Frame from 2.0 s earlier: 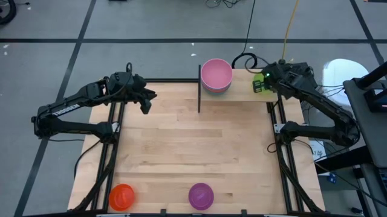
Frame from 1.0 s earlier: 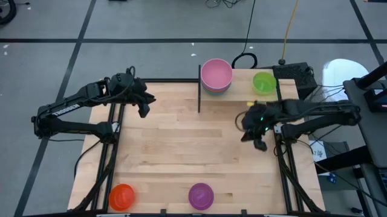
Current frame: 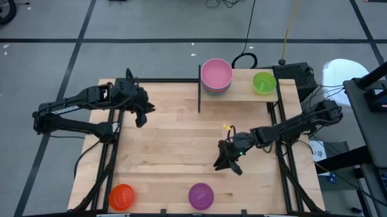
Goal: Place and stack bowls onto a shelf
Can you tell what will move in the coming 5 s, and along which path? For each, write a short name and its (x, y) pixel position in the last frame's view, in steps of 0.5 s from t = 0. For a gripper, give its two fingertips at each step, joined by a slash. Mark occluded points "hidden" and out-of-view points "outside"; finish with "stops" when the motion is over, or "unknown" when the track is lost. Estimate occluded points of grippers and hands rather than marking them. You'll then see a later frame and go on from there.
purple bowl: (201, 196) (201, 196) (201, 196) (201, 196) (201, 196) (201, 196) (201, 196) (204, 195) (200, 184) (200, 145) (213, 116)
robot's left gripper: (155, 107)/(156, 110) (154, 109)/(154, 113) (154, 113)/(154, 116) stops
robot's right gripper: (215, 169)/(214, 166) (210, 182)/(209, 180) (204, 185)/(203, 182) (204, 183)/(203, 180) (205, 183)/(205, 180) (206, 185)/(206, 182) (204, 185)/(204, 183) (203, 186)/(203, 184) (197, 177)/(197, 177) (205, 135)/(205, 135) (225, 104)/(225, 104)

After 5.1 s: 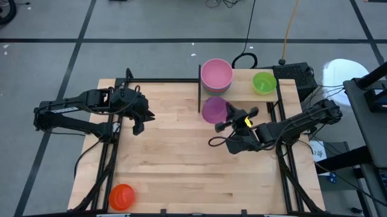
purple bowl: (215, 110) (226, 92) (249, 76) (264, 69) (260, 75) (262, 88) (265, 86) (269, 80) (265, 81) (262, 84) (261, 85)
robot's right gripper: (227, 102)/(227, 102) (240, 87)/(240, 87) (263, 72)/(263, 72) (279, 66)/(279, 66) (275, 70)/(275, 70) (271, 82)/(271, 82) (273, 82)/(273, 82) (281, 75)/(281, 75) (276, 76)/(276, 76) (271, 77)/(273, 77) (262, 72)/(267, 70)

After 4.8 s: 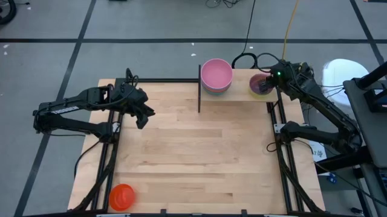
orange bowl: (122, 197) (122, 197) (122, 197) (122, 197) (122, 197) (122, 197) (122, 197) (125, 197) (128, 197) (146, 183) (166, 165)
robot's left gripper: (154, 111)/(155, 114) (141, 126)/(142, 129) (128, 144)/(129, 146) (127, 156)/(128, 159) (125, 173)/(125, 176) (124, 181)/(123, 185) (128, 185)/(127, 189) (130, 184)/(129, 188) (133, 182)/(132, 185) (142, 178)/(142, 178) (164, 158)/(164, 158)
robot's right gripper: (269, 76)/(274, 74) (258, 73)/(261, 71) (257, 76)/(260, 73) (253, 82)/(255, 78) (255, 86)/(256, 81) (255, 86)/(257, 81) (255, 86)/(257, 81) (255, 86)/(257, 81) (255, 86)/(257, 81) (255, 86)/(257, 81) (261, 93)/(262, 88)

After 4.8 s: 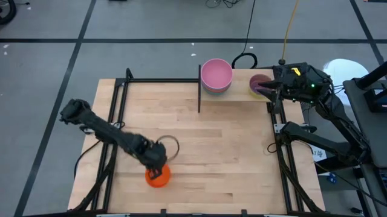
orange bowl: (158, 175) (177, 151) (197, 127) (216, 105) (235, 85) (245, 76) (248, 75) (249, 73) (245, 63) (244, 60) (242, 63)
robot's left gripper: (154, 165)/(154, 166) (178, 144)/(178, 144) (191, 117)/(191, 117) (213, 93)/(213, 93) (236, 73)/(236, 73) (231, 57)/(231, 57) (239, 60)/(239, 60) (242, 63)/(242, 63) (236, 55)/(236, 55) (236, 54)/(236, 54) (235, 58)/(236, 58)
robot's right gripper: (257, 89)/(259, 84) (271, 97)/(272, 91) (274, 97)/(275, 92) (272, 97)/(273, 91) (272, 97)/(273, 91) (273, 93)/(274, 88) (263, 85)/(265, 80) (263, 83)/(264, 78) (256, 78)/(258, 74) (250, 73)/(252, 69) (248, 76)/(250, 73)

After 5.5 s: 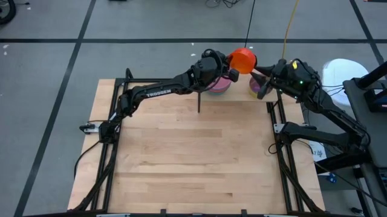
orange bowl: (242, 61) (244, 63) (245, 64) (247, 64) (252, 72) (258, 80) (265, 85) (262, 80) (262, 81) (261, 83) (260, 86)
robot's left gripper: (233, 57)/(233, 57) (234, 61)/(234, 61) (235, 65)/(236, 65) (236, 66)/(237, 67) (232, 68)/(237, 73) (229, 68)/(234, 74) (223, 64)/(228, 71) (221, 68)/(226, 75) stops
robot's right gripper: (250, 71)/(254, 67) (251, 67)/(255, 64) (252, 66)/(256, 63) (256, 64)/(256, 64) (255, 67)/(255, 67) (265, 72)/(265, 72) (274, 79)/(274, 78) (272, 74)/(272, 74) (271, 76)/(271, 76) (271, 78)/(271, 78) (268, 80)/(271, 78)

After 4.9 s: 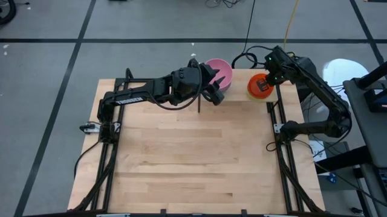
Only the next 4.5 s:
robot's left gripper: (220, 70)/(225, 76) (219, 71)/(224, 77) (219, 69)/(224, 76) (219, 69)/(224, 75) (218, 69)/(223, 76) (214, 65)/(219, 72) (212, 65)/(217, 72) (212, 66)/(217, 73) (193, 67)/(197, 74) (155, 71)/(157, 74)
robot's right gripper: (269, 80)/(271, 79) (262, 72)/(266, 70) (262, 70)/(266, 68) (261, 71)/(261, 71) (257, 69)/(257, 69) (252, 100)/(252, 100) (251, 101)/(251, 101) (254, 94)/(254, 94) (256, 92)/(256, 92) (269, 91)/(269, 91)

